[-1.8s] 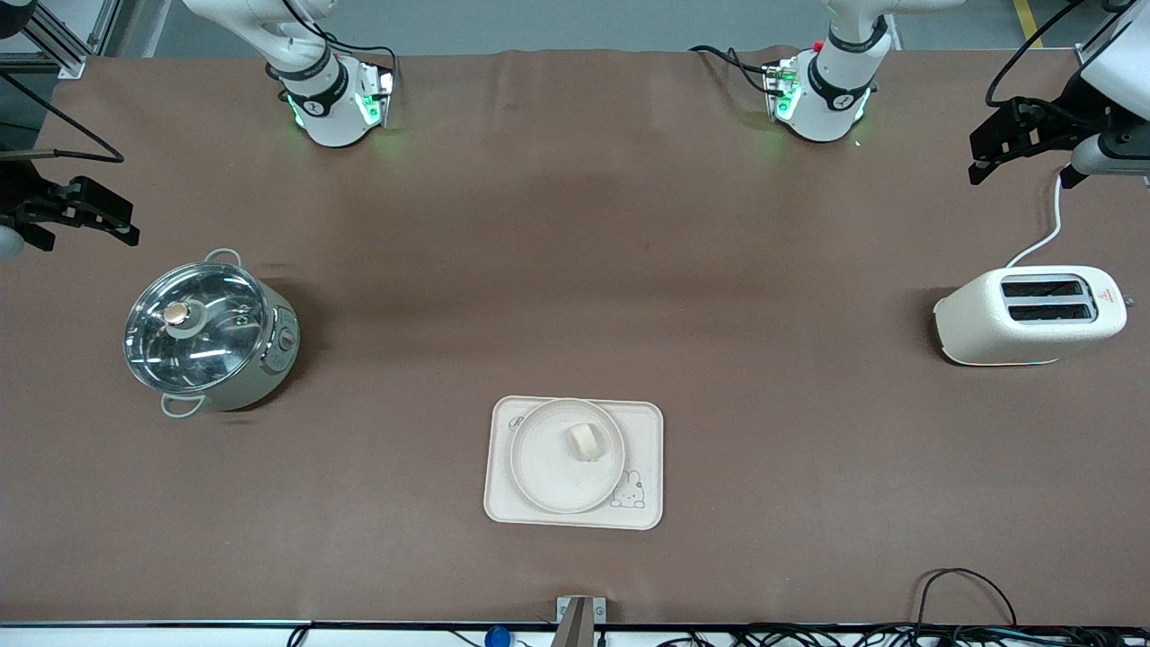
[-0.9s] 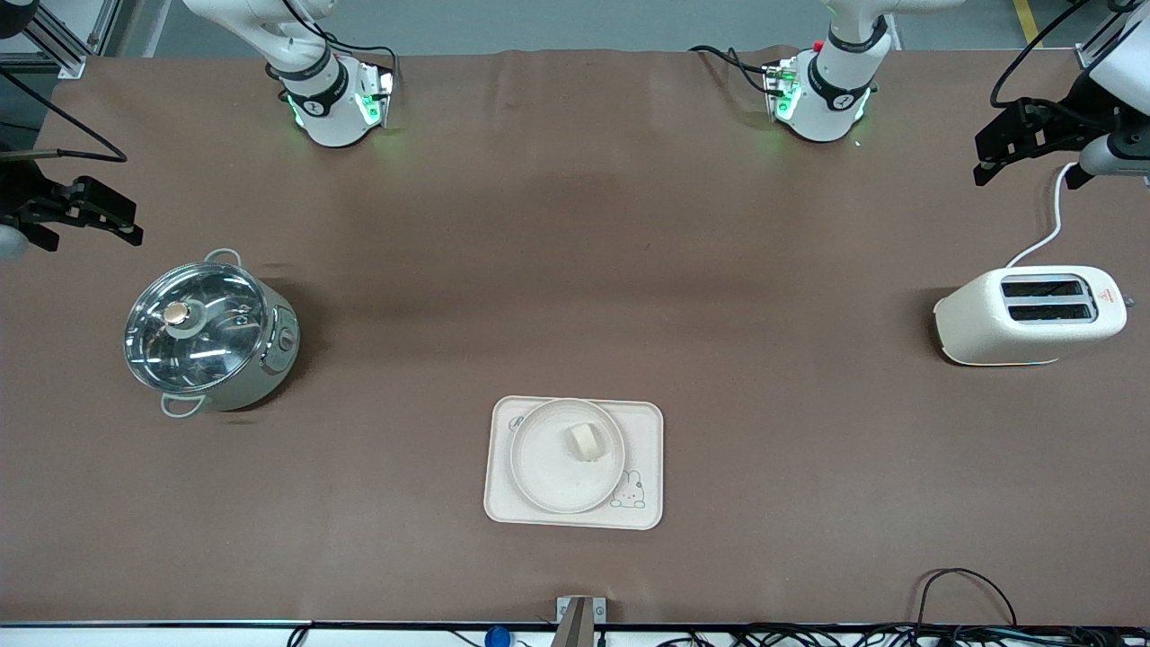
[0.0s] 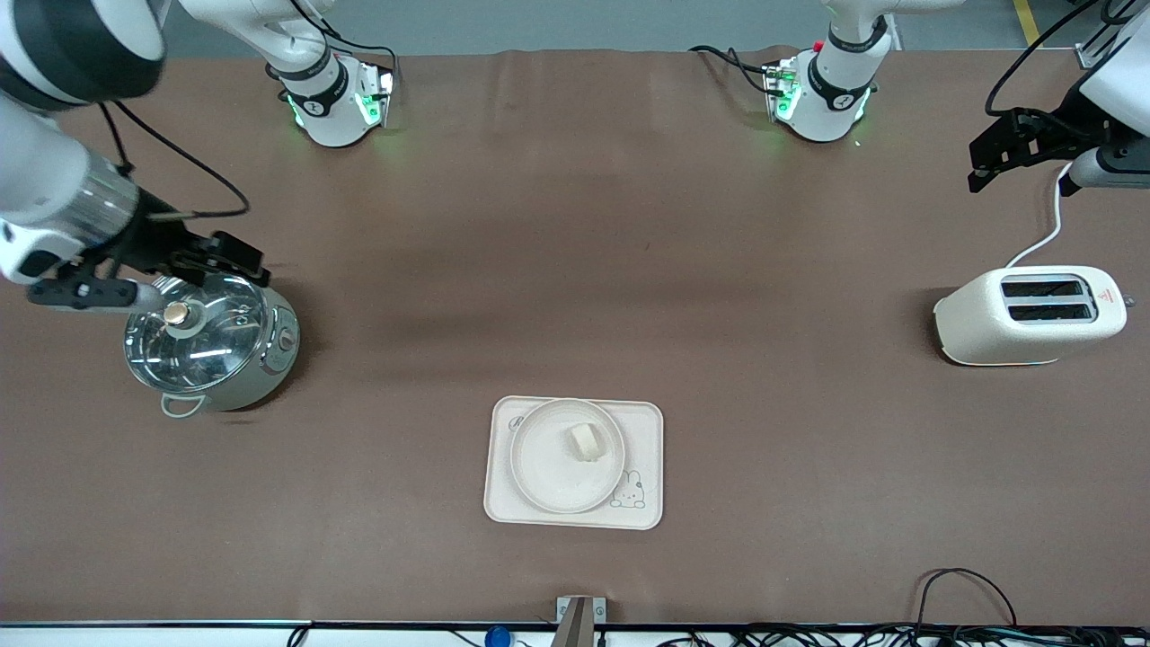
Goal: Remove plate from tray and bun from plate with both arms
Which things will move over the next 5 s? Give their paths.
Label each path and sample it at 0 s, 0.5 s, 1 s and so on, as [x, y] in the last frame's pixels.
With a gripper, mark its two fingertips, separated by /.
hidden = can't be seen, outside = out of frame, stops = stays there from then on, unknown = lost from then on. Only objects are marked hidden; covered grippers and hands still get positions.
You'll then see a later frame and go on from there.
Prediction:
round cream plate: [568, 455] [568, 455] [568, 455] [568, 455] [568, 455] [572, 453] [578, 451] [586, 450] [595, 419] [590, 380] [580, 356]
small pale bun: [584, 440] [584, 440] [584, 440] [584, 440] [584, 440] [588, 437] [595, 435] [605, 432] [613, 402] [607, 364] [596, 339]
robot's left gripper: [975, 186]/[1058, 190] [971, 190]/[1054, 194] [970, 191]/[1054, 195] [970, 190]/[1054, 195] [968, 191]/[1051, 196] [968, 191]/[1051, 196] [967, 192]/[1051, 197] [966, 192]/[1049, 197] [964, 194]/[1046, 199] [962, 197]/[1044, 202] [954, 194]/[1035, 199]
robot's right gripper: [206, 280]/[265, 281] [336, 345]/[390, 347] [451, 392]/[497, 401] [499, 421]/[540, 431] [509, 434]/[538, 441] [525, 439]/[528, 439] [529, 437]/[531, 438] [535, 439]/[537, 440] [554, 406]/[556, 407] [537, 373]/[539, 373] [534, 343]/[536, 343]

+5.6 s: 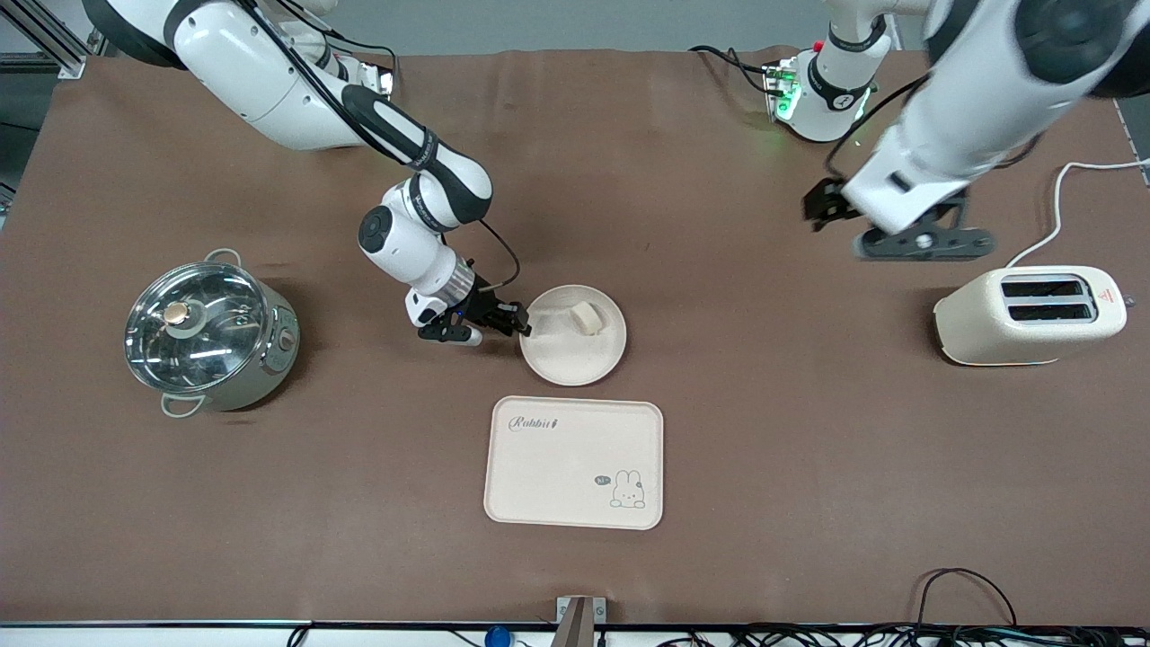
small pale bun: [588, 318] [588, 318] [588, 318] hidden hidden hidden hidden hidden hidden hidden [801, 404]
robot's left gripper: [818, 224]/[889, 225] [677, 275]/[733, 265] [600, 293]/[648, 276] [561, 312]/[604, 294] [560, 320]/[598, 304] [565, 320]/[597, 307] [574, 326]/[585, 322] [660, 369]/[668, 365] [790, 400]/[796, 396] [792, 407]/[810, 395] [794, 419]/[839, 391]
robot's right gripper: [510, 332]/[527, 333] [477, 324]/[515, 325] [402, 313]/[444, 313] [232, 307]/[290, 305] [64, 271]/[145, 267] [33, 236]/[118, 229] [29, 229]/[112, 222] [29, 230]/[112, 223] [10, 230]/[94, 223] stops

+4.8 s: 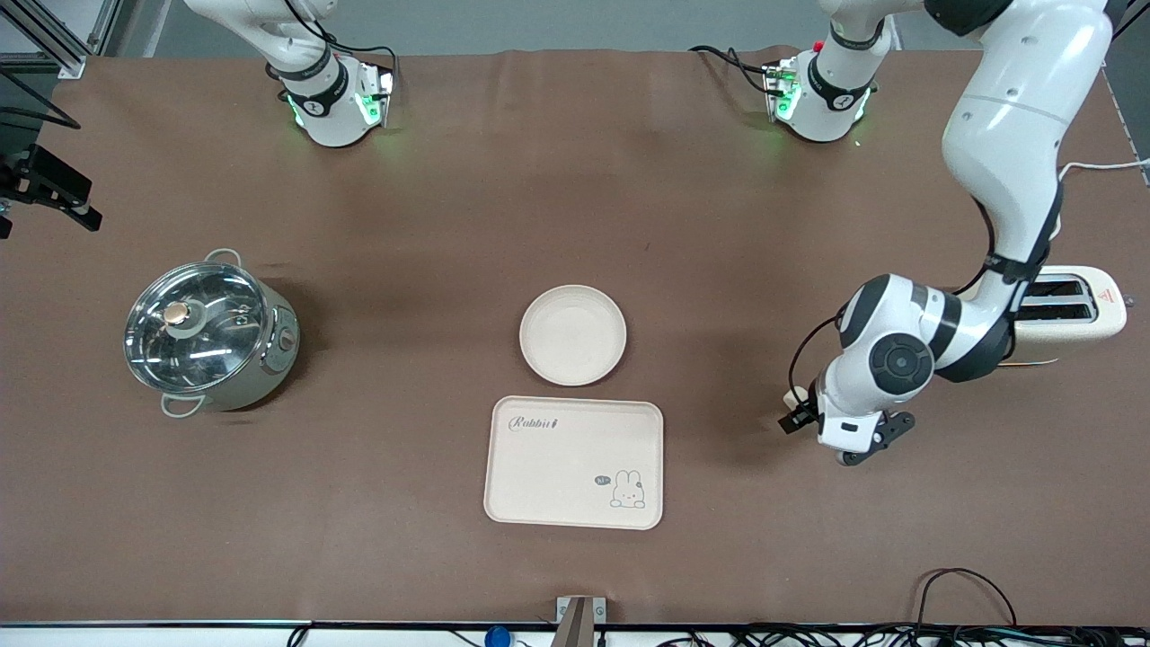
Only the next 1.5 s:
robot's left gripper: [791, 421]/[828, 396] [844, 374]/[908, 354] [931, 267]/[1009, 265] [943, 181]/[1022, 183]

